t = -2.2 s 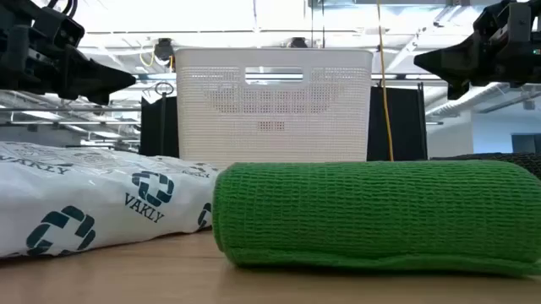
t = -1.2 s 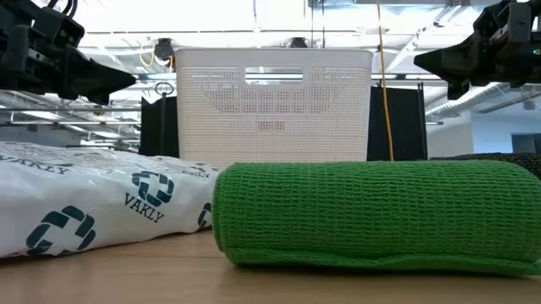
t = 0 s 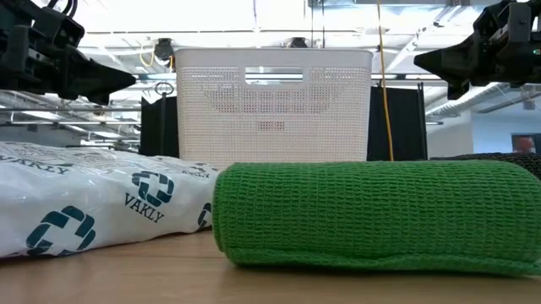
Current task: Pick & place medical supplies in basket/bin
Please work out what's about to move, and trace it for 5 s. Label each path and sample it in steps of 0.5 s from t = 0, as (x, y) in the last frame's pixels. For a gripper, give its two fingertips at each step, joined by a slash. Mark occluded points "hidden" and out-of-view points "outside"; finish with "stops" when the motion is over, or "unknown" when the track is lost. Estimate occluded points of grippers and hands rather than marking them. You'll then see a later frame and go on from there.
robot's left gripper: (134, 80)/(130, 77) (134, 80)/(130, 77) (134, 80)/(130, 77) (134, 80)/(130, 77) (135, 77)/(131, 75) (135, 58)/(131, 53) (136, 59)/(132, 55) (136, 61)/(133, 56) (139, 64)/(136, 60) stops
robot's right gripper: (416, 66)/(416, 66) (416, 66)/(416, 66) (416, 66)/(416, 66) (416, 66)/(416, 66) (416, 66)/(416, 66) (416, 63)/(416, 63) (436, 6)/(433, 10) outside outside/(366, 2) (458, 66)/(415, 83) (477, 163)/(424, 157)

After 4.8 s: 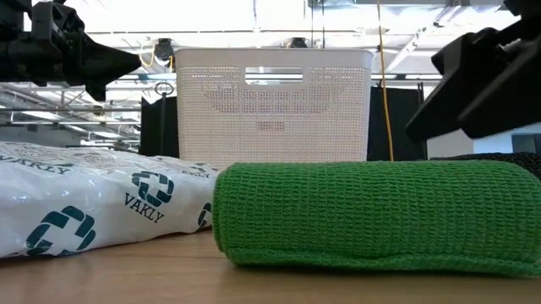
green bandage roll: (380, 217) (382, 218) (380, 216) (376, 214) (372, 211) (361, 206) stops
black bandage roll: (503, 186) (506, 188) (485, 138) (458, 75) (431, 13) (448, 2) hidden (279, 41) hidden hidden hidden
robot's right gripper: (462, 130)/(415, 133) (502, 233)/(440, 208) (511, 219)/(440, 197) (483, 199)/(454, 191) (463, 14)/(439, 23) outside/(432, 6) outside (279, 59)/(280, 60) (272, 136)/(272, 135) (272, 143)/(273, 141) (274, 124)/(277, 120)

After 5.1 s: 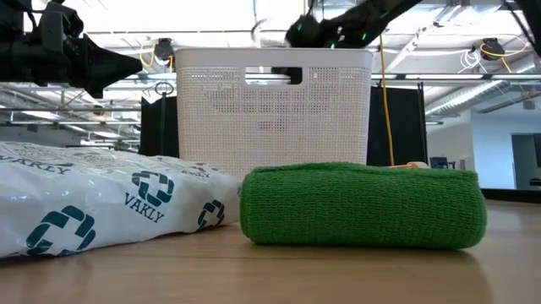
robot's left gripper: (142, 66)/(141, 63) (143, 73)/(141, 70) (143, 75)/(141, 71) (142, 83)/(141, 80) (138, 79)/(135, 75) outside outside (63, 76)/outside outside outside outside
robot's right gripper: (274, 113)/(277, 109) (318, 3)/(315, 7) (383, 26)/(383, 26) (408, 33)/(408, 33) (406, 48)/(406, 48) (406, 52)/(406, 52) (406, 51)/(406, 51) (406, 52)/(406, 52) (405, 58)/(405, 58) stops

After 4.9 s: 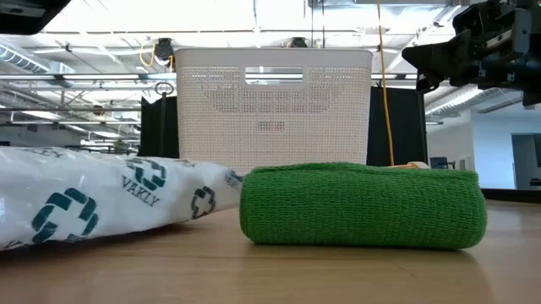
white Vakly package: (101, 194) (89, 189) (66, 13) (92, 29) (142, 39) (199, 47) (255, 56) hidden hidden hidden hidden
robot's left gripper: outside outside outside outside outside outside (251, 11)/(251, 11) (272, 108)/(272, 108) (270, 116)/(272, 113) (271, 103)/(279, 100) (267, 48)/(275, 42)
robot's right gripper: (405, 59)/(405, 59) (405, 59)/(405, 59) (405, 59)/(405, 59) (405, 59)/(405, 59) (405, 59)/(405, 59) (405, 58)/(405, 58) (406, 48)/(406, 48) (405, 51)/(405, 51) (405, 53)/(405, 53) (405, 53)/(405, 53) (405, 58)/(405, 58)

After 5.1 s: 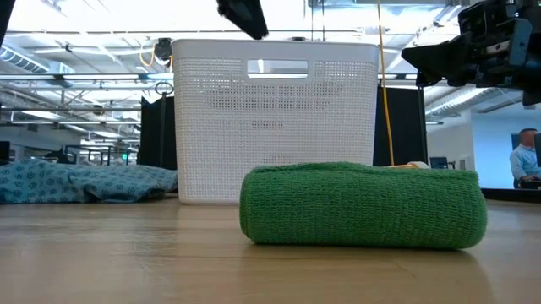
robot's left gripper: (260, 38)/(265, 34) outside (159, 33)/(159, 33) (150, 73)/(149, 73) stops
robot's right gripper: (405, 58)/(405, 58) (405, 62)/(405, 62) (404, 64)/(404, 64) (402, 68)/(402, 68) (387, 46)/(387, 46) (391, 45)/(391, 45) (377, 94)/(377, 94) (363, 117)/(362, 119) (376, 166)/(372, 165) (379, 159)/(373, 158) (398, 147)/(392, 146)

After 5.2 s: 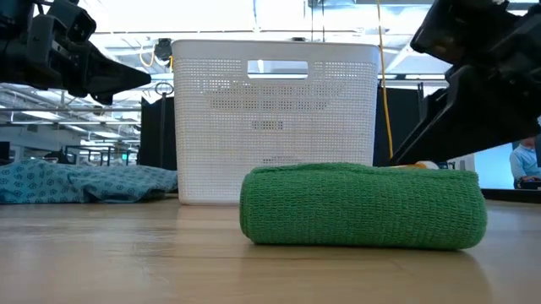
robot's right gripper: (400, 159)/(392, 157) (408, 171)/(398, 167) (402, 198)/(392, 189) (397, 194)/(390, 190) (396, 110)/(384, 109) outside/(424, 3) outside outside (277, 103)/(278, 102) (284, 149)/(283, 146) (284, 132)/(285, 126)

